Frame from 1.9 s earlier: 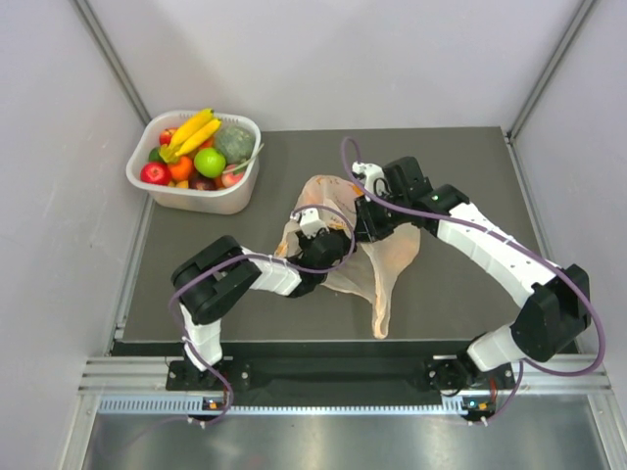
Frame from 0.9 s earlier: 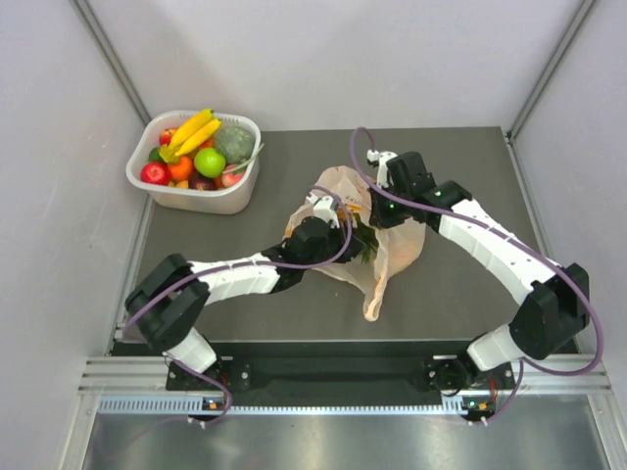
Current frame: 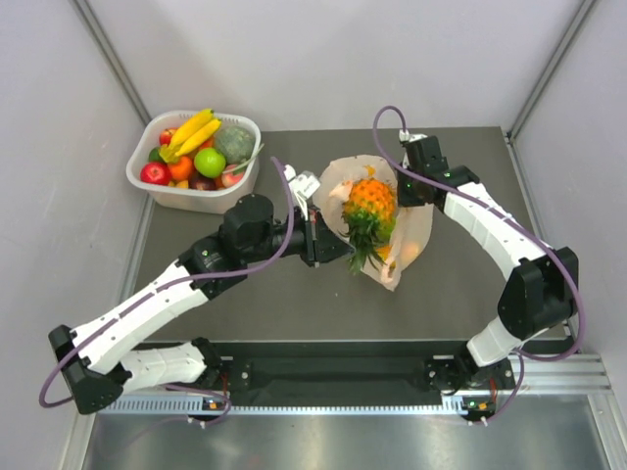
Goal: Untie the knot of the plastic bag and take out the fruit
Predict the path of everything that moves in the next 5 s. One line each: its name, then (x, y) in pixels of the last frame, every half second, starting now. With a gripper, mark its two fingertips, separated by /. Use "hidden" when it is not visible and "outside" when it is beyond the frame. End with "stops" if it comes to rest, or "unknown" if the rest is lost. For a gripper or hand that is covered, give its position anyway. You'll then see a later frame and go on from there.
translucent orange plastic bag: (374, 218) (370, 215) (366, 221) (365, 222) (364, 223) (364, 223) (367, 231) (370, 239) (370, 242) (373, 238) (378, 236)
small pineapple: (369, 216) (331, 156) (242, 110) (200, 96) (188, 131) (192, 134) stops
robot's left gripper: (354, 248)/(354, 248) (310, 169)/(310, 169) (251, 115)/(251, 115) (211, 101)/(211, 101) (208, 123)/(218, 117) (210, 127)/(236, 113) (353, 229)/(363, 247) (382, 272)/(388, 293) (385, 252)/(393, 270) (400, 248)/(407, 268) (403, 244)/(416, 265)
robot's right gripper: (402, 200)/(402, 200) (398, 200)/(398, 200) (397, 202)/(397, 202) (395, 205)/(395, 205) (393, 208)/(393, 208) (393, 208)/(393, 208) (396, 209)/(396, 209) (396, 219)/(396, 219) (396, 222)/(396, 222) (408, 221)/(408, 221) (407, 216)/(407, 216)

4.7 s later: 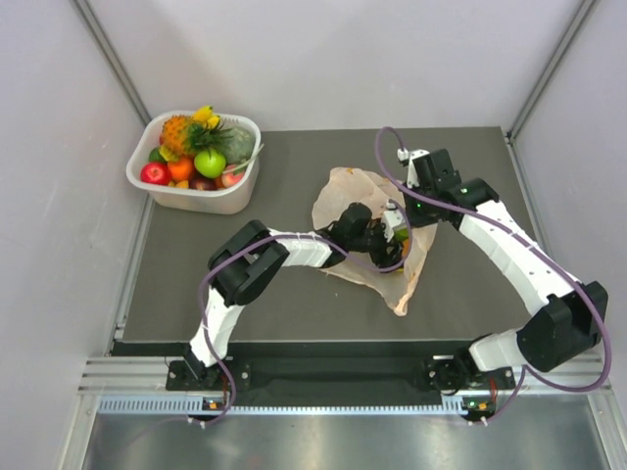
yellow-orange mango: (400, 257) (401, 257) (401, 257) (388, 255) (355, 241) (265, 174) (216, 159) (193, 167) (190, 167) (191, 162) hidden
robot's left gripper: (399, 245)/(408, 265) (407, 248)/(419, 266) (405, 252)/(413, 263) (381, 251)/(392, 262) (351, 238)/(365, 249) (244, 168)/(263, 166) (205, 170)/(220, 157) (183, 181)/(191, 164) (186, 173)/(187, 157) (187, 175)/(190, 146) (230, 190)/(242, 172)
robot's right gripper: (408, 221)/(408, 221) (408, 218)/(408, 218) (406, 219)/(406, 219) (399, 219)/(399, 219) (399, 216)/(399, 216) (396, 216)/(396, 216) stops

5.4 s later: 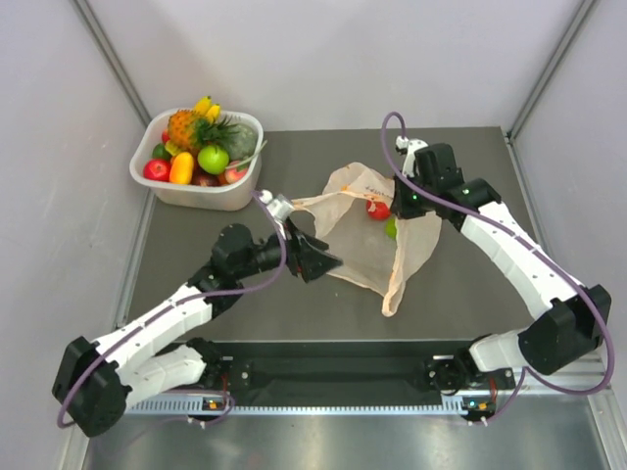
translucent orange plastic bag: (370, 233) (365, 236) (361, 238) (360, 241) (364, 238) (364, 236) (369, 227) stops
red apple: (379, 207) (376, 211) (364, 229) (355, 235) (360, 237) (357, 240) (342, 244) (268, 165) (222, 145) (228, 163) (229, 170)
green starfruit: (399, 229) (396, 231) (387, 238) (390, 242) (391, 244) (391, 246) hidden hidden hidden hidden hidden
robot's left gripper: (329, 246)/(342, 260) (344, 260)/(366, 273) (349, 262)/(371, 272) (349, 242)/(376, 252) (342, 228)/(370, 234) (349, 239)/(372, 246) (336, 246)/(358, 256) (257, 169)/(283, 167) (224, 155)/(246, 143) (223, 169)/(243, 156) (219, 170)/(241, 154)
robot's right gripper: (392, 209)/(392, 209) (390, 217)/(390, 217) (378, 223)/(378, 223) (384, 227)/(384, 227) (385, 230)/(386, 229) (386, 231)/(386, 231) (386, 214)/(386, 214) stops

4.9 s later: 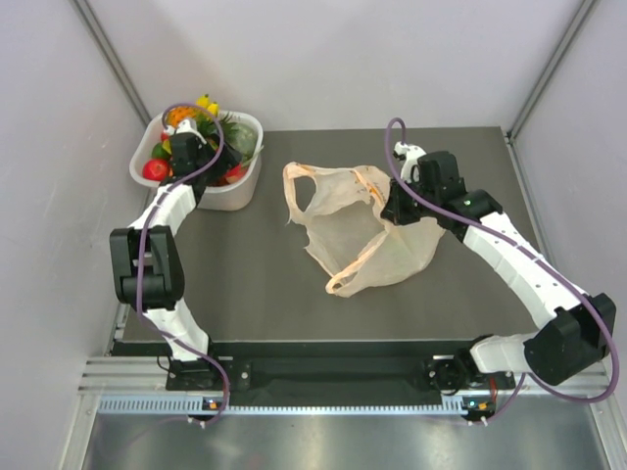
translucent orange plastic bag: (366, 226) (366, 226) (368, 228) (379, 229) (391, 230) (388, 240) (385, 245) (386, 247) (386, 246) (384, 246) (368, 254)
green starfruit: hidden hidden (392, 241) (394, 241) (399, 242) (405, 246) (406, 247) (407, 247) (407, 246) (407, 246) hidden
robot's left gripper: (220, 170)/(240, 156) (212, 160)/(235, 143) (242, 172)/(269, 167) (325, 250)/(346, 266) (346, 249)/(370, 264) (381, 273)/(404, 288) (384, 283)/(410, 296) (382, 283)/(409, 295) (377, 243)/(404, 251) (383, 248)/(396, 273) (378, 263)/(385, 294)
robot's right gripper: (383, 214)/(383, 214) (383, 214)/(383, 214) (387, 220)/(387, 220) (414, 231)/(414, 231) (416, 241)/(417, 240) (402, 244)/(432, 239) (409, 246)/(435, 244) (426, 252)/(426, 252) (423, 250)/(423, 250) (413, 245)/(413, 245) (393, 246)/(394, 246)

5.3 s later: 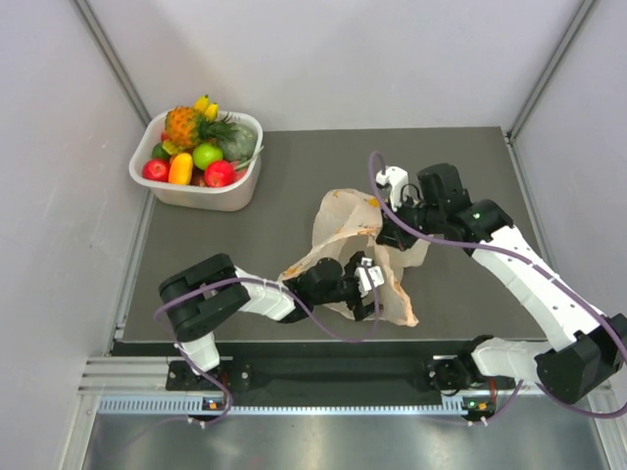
translucent orange plastic bag: (361, 258) (366, 262) (376, 258) (384, 258) (390, 256) (392, 250) (383, 240) (376, 231) stops
green starfruit: hidden (382, 260) (386, 260) (391, 260) (388, 260) (378, 263) (319, 192) (272, 137) (257, 139) (242, 150) (240, 154)
robot's left gripper: (375, 273)/(385, 305) (355, 245)/(378, 273) (377, 243)/(387, 275) (394, 247)/(398, 278) (390, 258)/(394, 276) (369, 254)/(378, 273) (323, 216)/(341, 229) (244, 110)/(264, 108) (250, 146)/(268, 143) (230, 153)/(248, 150) (219, 154)/(248, 149)
robot's right gripper: (377, 240)/(377, 240) (398, 246)/(398, 246) (404, 256)/(404, 256) (406, 256)/(406, 256) (402, 256)/(402, 256) (406, 252)/(406, 252) (403, 239)/(403, 239) (393, 230)/(393, 230) stops

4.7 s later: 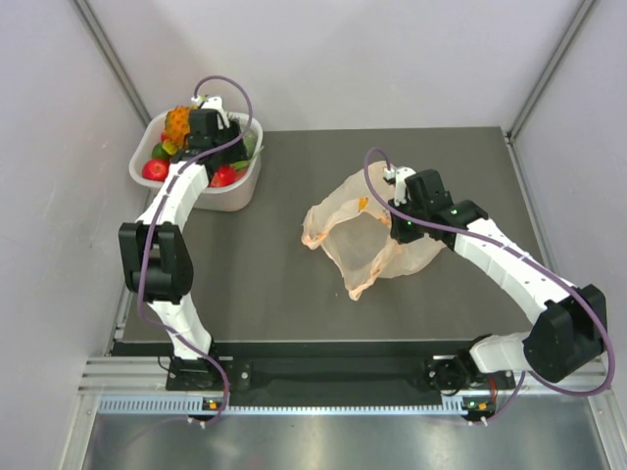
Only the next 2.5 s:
robot's left gripper: (226, 154)/(244, 151) (218, 152)/(248, 147) (210, 130)/(244, 125) (237, 157)/(267, 162) (225, 201)/(255, 217) (181, 216)/(221, 224)
robot's right gripper: (393, 234)/(393, 234) (393, 235)/(394, 234) (377, 230)/(408, 218) (380, 203)/(413, 192) (391, 221)/(421, 206) (393, 227)/(422, 214)

